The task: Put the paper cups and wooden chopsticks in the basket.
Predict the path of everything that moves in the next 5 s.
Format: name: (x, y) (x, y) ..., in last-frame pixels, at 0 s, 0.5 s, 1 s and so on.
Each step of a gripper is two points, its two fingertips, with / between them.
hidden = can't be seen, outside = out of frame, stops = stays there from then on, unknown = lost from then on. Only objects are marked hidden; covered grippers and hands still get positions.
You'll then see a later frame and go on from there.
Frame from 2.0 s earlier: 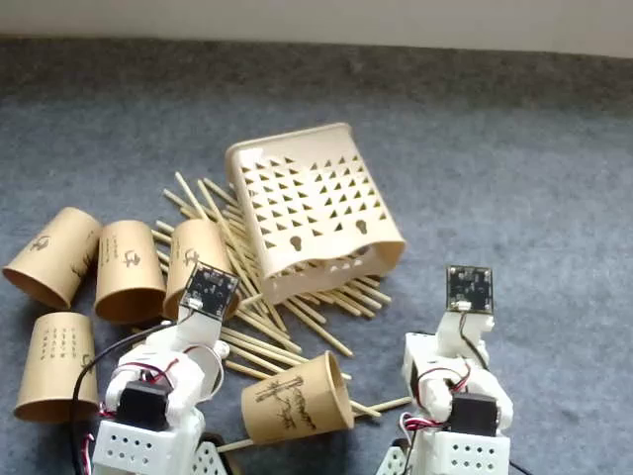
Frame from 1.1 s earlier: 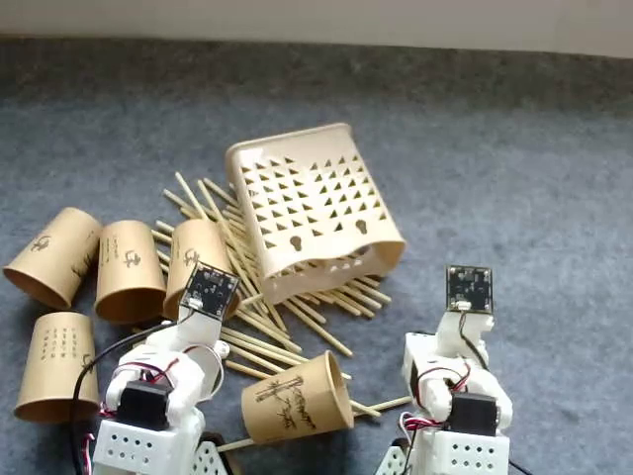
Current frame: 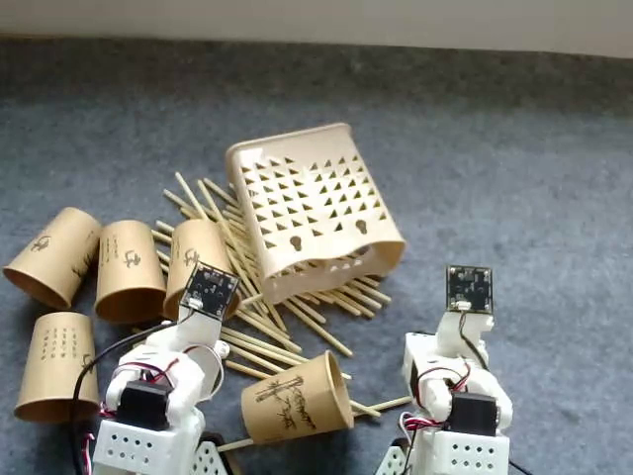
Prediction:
beige plastic basket: (313, 210) (313, 210) (313, 210) (313, 210) (313, 210) (313, 210) (311, 210) (312, 208) (334, 208) (354, 212) (371, 192)
brown paper cup: (130, 272) (123, 273) (113, 273) stops
wooden chopstick: (241, 255) (240, 256) (237, 257) (237, 258) (237, 258) (236, 258) (236, 258) (232, 263) (230, 266) stops
wooden chopstick: (208, 318) (209, 316) (212, 314) (212, 314) (212, 314) (212, 314) (212, 314) (215, 313) (220, 311) stops
left gripper: (186, 313)/(196, 316) (167, 306)/(177, 308) (141, 300)/(152, 300) stops
right gripper: (441, 327)/(453, 327) (441, 327)/(453, 327) (435, 320)/(450, 319) (421, 304)/(442, 298) (406, 288)/(434, 278) (388, 267)/(422, 255) (376, 254)/(411, 242) (384, 247)/(402, 242) (409, 234)/(422, 233) (436, 214)/(449, 213) (443, 198)/(456, 200)

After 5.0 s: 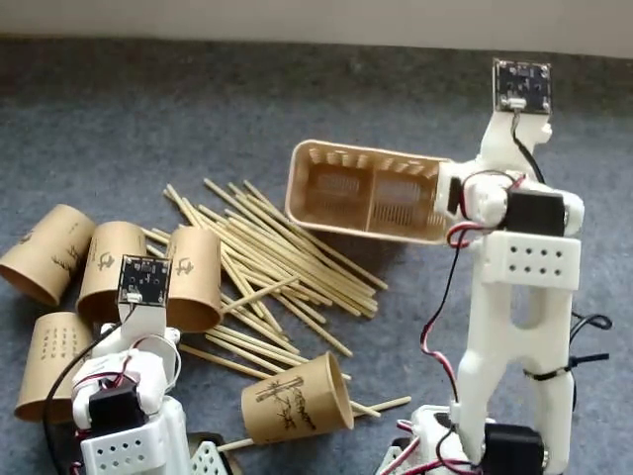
beige plastic basket: (371, 192) (376, 165) (379, 157) stops
paper cup with bamboo print: (299, 400) (299, 400) (299, 400) (299, 400) (299, 400) (299, 400) (298, 403) (285, 407) (287, 388) (298, 333) (327, 227)
right gripper: (443, 198)/(456, 200) (445, 158)/(459, 160) (448, 146)/(475, 148) (429, 192)/(461, 188) (365, 300)/(393, 288) (339, 361)/(366, 349) (322, 384)/(345, 371) (309, 391)/(323, 381) (308, 374)/(318, 366) (316, 325)/(326, 317) (348, 226)/(359, 219)

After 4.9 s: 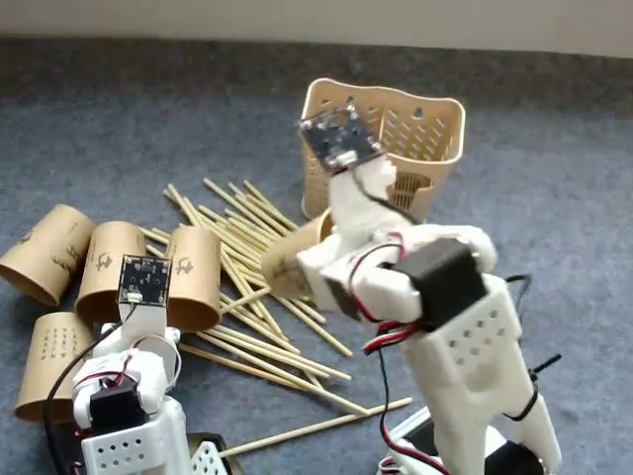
paper cup with bamboo print: (313, 254) (386, 117) (437, 95) (440, 100) (444, 111) (448, 123) (446, 123) (439, 115) (434, 109) stops
right gripper: (331, 251)/(342, 244) (414, 126)/(426, 119) (460, 108)/(470, 100) (463, 116)/(473, 107) (466, 128)/(476, 119) (469, 141)/(479, 132) (466, 140)/(479, 131) (458, 130)/(476, 122) (446, 122)/(469, 115) (420, 121)/(446, 116) (395, 132)/(420, 124)

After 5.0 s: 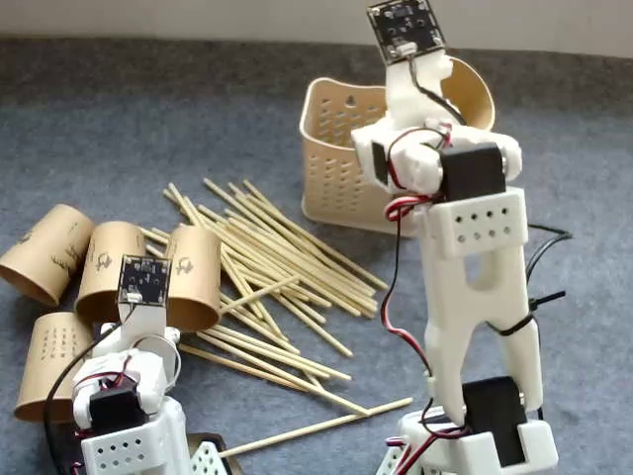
paper cup with bamboo print: (434, 112) (432, 111) (431, 109) (426, 121) (421, 132) (418, 140) stops
left gripper: (144, 302)/(155, 303) (144, 302)/(155, 303) (144, 302)/(155, 303) (144, 302)/(155, 303) (144, 302)/(155, 303) (144, 302)/(155, 303) (144, 302)/(155, 303) (144, 302)/(155, 303) (138, 295)/(151, 296) (125, 288)/(145, 293) (119, 291)/(148, 304)
right gripper: (395, 132)/(420, 124) (441, 108)/(466, 103) (429, 112)/(454, 108) (428, 122)/(452, 114) (427, 132)/(449, 121) (426, 163)/(448, 152) (420, 226)/(446, 218) (403, 271)/(432, 265) (395, 285)/(425, 278) stops

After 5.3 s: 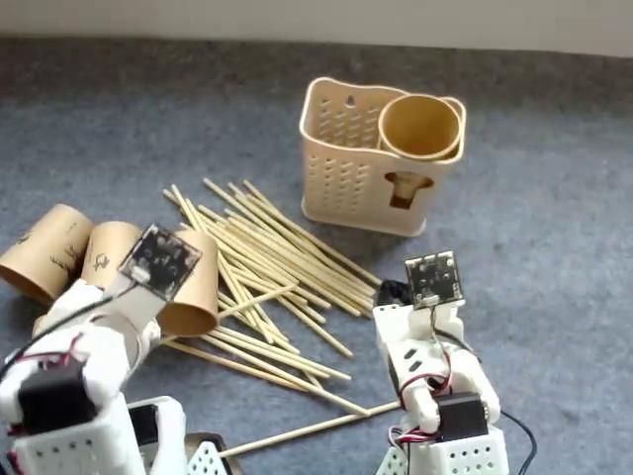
brown paper cup: (187, 283) (187, 283) (201, 280) (215, 277) (226, 240) (254, 201) (301, 172) (377, 157) (413, 138) (419, 131) (419, 129)
wooden chopstick: (215, 255) (215, 255) (241, 255) (268, 254) (314, 249) (326, 237) (333, 231) stops
wooden chopstick: (228, 270) (228, 270) (241, 264) (254, 258) stops
wooden chopstick: (220, 316) (220, 316) (225, 320) (229, 325) (227, 328) (224, 329) stops
left gripper: (121, 289)/(152, 308) (137, 285)/(170, 313) (159, 285)/(180, 304) (180, 286)/(191, 296) (189, 252)/(199, 260) (208, 220)/(219, 229) (249, 193)/(261, 202) (327, 173)/(339, 183) (365, 152)/(377, 162) (374, 142)/(385, 151) (375, 126)/(388, 135)

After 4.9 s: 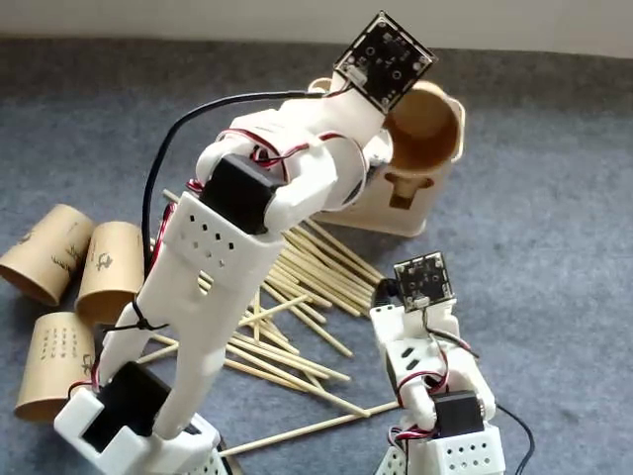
brown paper cup: (416, 130) (429, 128) (429, 128) (416, 107) (415, 111) (413, 115) (413, 115) (413, 115) (416, 115) (423, 117) (418, 131)
left gripper: (374, 127)/(387, 136) (382, 122)/(395, 131) (387, 131)/(400, 140) (374, 100)/(387, 108) (367, 98)/(392, 108) (361, 98)/(401, 112) (357, 108)/(418, 132) (344, 125)/(408, 169) (352, 121)/(410, 162) (361, 104)/(407, 143) (359, 101)/(405, 141)

